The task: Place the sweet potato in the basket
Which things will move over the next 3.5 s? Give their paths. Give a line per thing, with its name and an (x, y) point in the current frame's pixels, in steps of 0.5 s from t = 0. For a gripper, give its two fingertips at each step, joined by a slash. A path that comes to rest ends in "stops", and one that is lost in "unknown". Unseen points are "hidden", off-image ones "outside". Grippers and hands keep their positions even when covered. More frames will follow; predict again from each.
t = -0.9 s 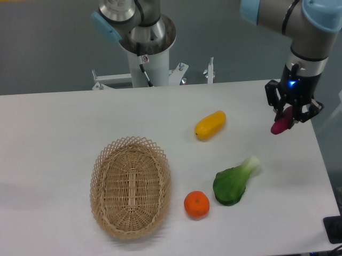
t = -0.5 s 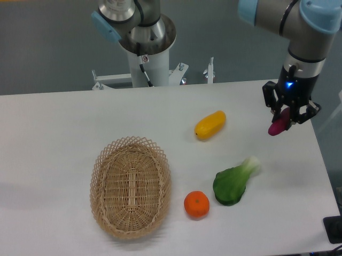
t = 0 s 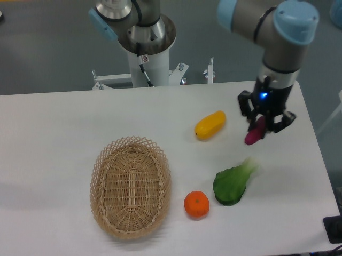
purple sweet potato: (258, 130) (205, 154) (154, 173) (127, 187) (128, 187) (128, 193) stops
gripper: (261, 135)/(251, 130) (209, 159)/(198, 154) (160, 175)/(149, 171) (132, 192)/(122, 188) (130, 191)/(121, 187) (139, 194)/(116, 184) (147, 196)/(120, 185) (190, 181)/(159, 172)

